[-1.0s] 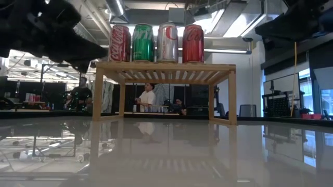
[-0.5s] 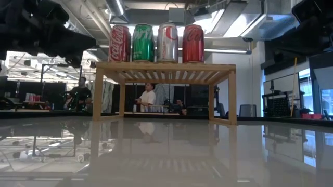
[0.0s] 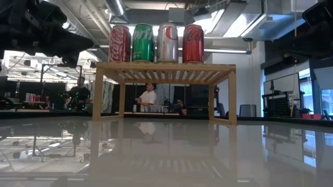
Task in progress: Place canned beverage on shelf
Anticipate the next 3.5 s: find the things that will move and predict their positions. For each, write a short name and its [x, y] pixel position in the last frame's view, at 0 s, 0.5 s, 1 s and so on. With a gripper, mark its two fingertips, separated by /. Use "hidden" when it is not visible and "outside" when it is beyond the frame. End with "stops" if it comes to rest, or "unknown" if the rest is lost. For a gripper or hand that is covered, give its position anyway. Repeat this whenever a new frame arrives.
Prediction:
robot's left gripper: [94, 45]/[93, 44] [83, 42]/[83, 41] stops

